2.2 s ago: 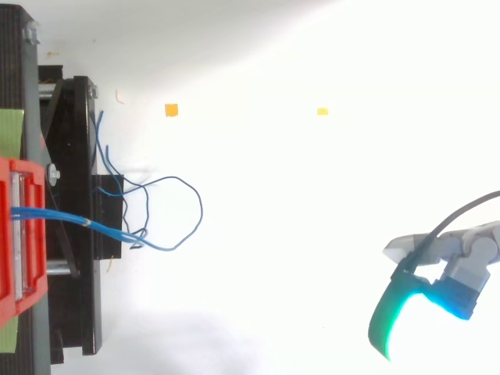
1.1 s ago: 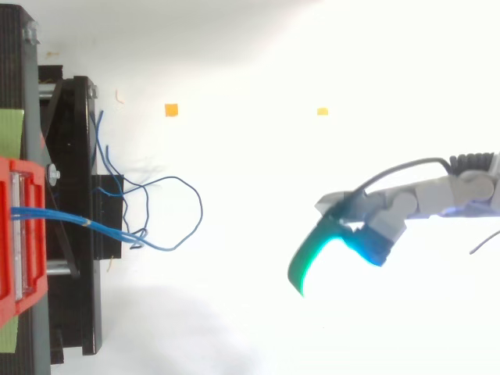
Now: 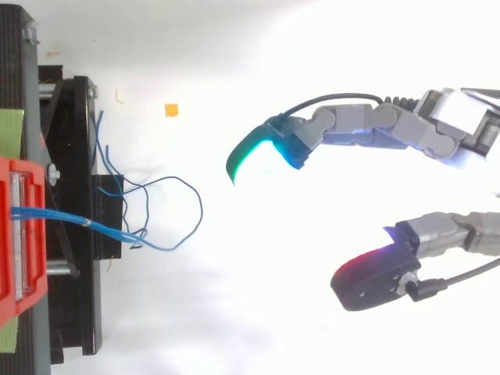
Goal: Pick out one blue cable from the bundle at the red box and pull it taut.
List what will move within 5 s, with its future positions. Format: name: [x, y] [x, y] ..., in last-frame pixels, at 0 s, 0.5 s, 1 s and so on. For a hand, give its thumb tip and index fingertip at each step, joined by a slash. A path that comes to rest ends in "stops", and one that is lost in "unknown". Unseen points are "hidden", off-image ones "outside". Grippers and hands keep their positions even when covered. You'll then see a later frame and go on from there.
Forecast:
robot hand: [330, 270]/[242, 195] [292, 256]/[217, 186] [255, 242]/[192, 177] [217, 243]/[159, 182] [179, 243]/[126, 187] [147, 246]/[99, 194] [139, 260]/[93, 210] [131, 274]/[87, 226] [124, 285]/[82, 240] [117, 286]/[80, 248] [111, 284]/[81, 252]

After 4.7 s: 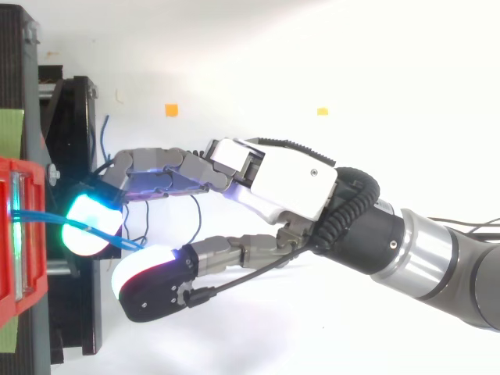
bundle of blue cables: [119, 221] [119, 222] [119, 224] [120, 229] [120, 232] [120, 231] [122, 230] [130, 233] [138, 236] [144, 237] [149, 238]
robot hand: [114, 286]/[80, 251] [109, 282]/[81, 253] [106, 279]/[83, 256] [97, 274]/[77, 264] [97, 283]/[76, 266] [96, 282]/[79, 270] [104, 276]/[91, 268] [120, 280]/[108, 273] [133, 286]/[123, 278] [142, 288]/[133, 281] [151, 290]/[143, 283]

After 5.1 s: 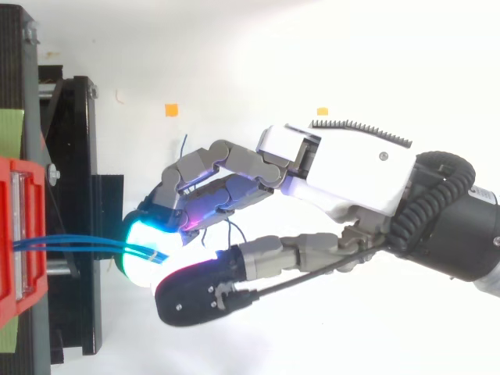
robot hand: [152, 290]/[145, 284] [156, 297]/[147, 284] [160, 305]/[148, 284] [164, 312]/[149, 284] [155, 287]/[149, 281] [160, 305]/[154, 283] [159, 303]/[154, 282] [158, 302]/[154, 282] [158, 300]/[155, 282] [158, 300]/[156, 283] [158, 301]/[159, 284]

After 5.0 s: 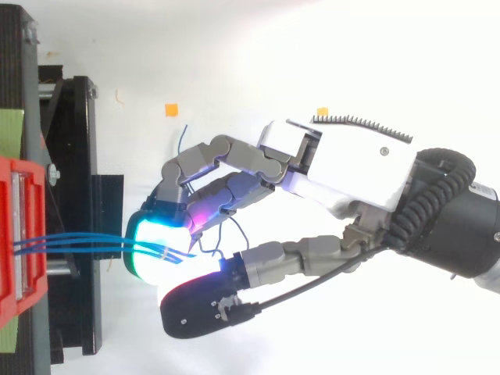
robot hand: [158, 301]/[159, 284] [156, 284]/[159, 284] [154, 273]/[159, 283] [157, 280]/[159, 282] [158, 288]/[161, 286] [161, 296]/[165, 286] [164, 305]/[168, 287] [162, 301]/[163, 286] [159, 290]/[162, 285] [158, 290]/[165, 286] [168, 311]/[175, 289]

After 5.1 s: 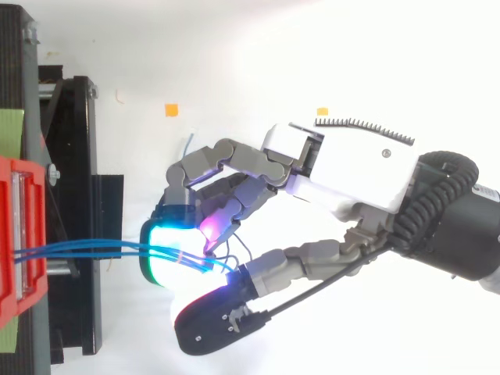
robot hand: [170, 316]/[177, 289] [167, 314]/[173, 289] [159, 290]/[168, 287] [162, 300]/[170, 288] [168, 310]/[173, 288] [161, 299]/[171, 288] [159, 287]/[176, 288] [159, 273]/[173, 288] [158, 271]/[173, 286] [158, 268]/[174, 285] [155, 262]/[175, 284]

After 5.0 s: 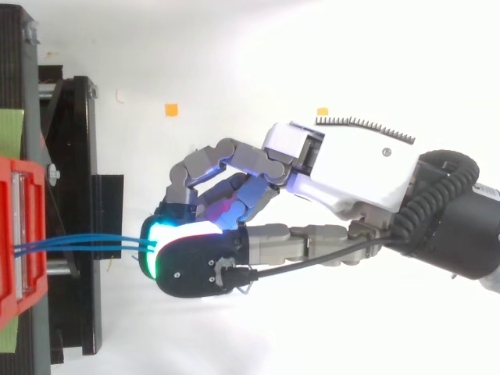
robot hand: [155, 262]/[175, 284] [159, 274]/[175, 286] [158, 273]/[171, 285] [158, 280]/[170, 285] [161, 293]/[170, 285] [167, 307]/[170, 286] [163, 298]/[166, 285] [161, 291]/[164, 283] [161, 289]/[164, 282] [160, 285]/[164, 281] [159, 282]/[163, 281]

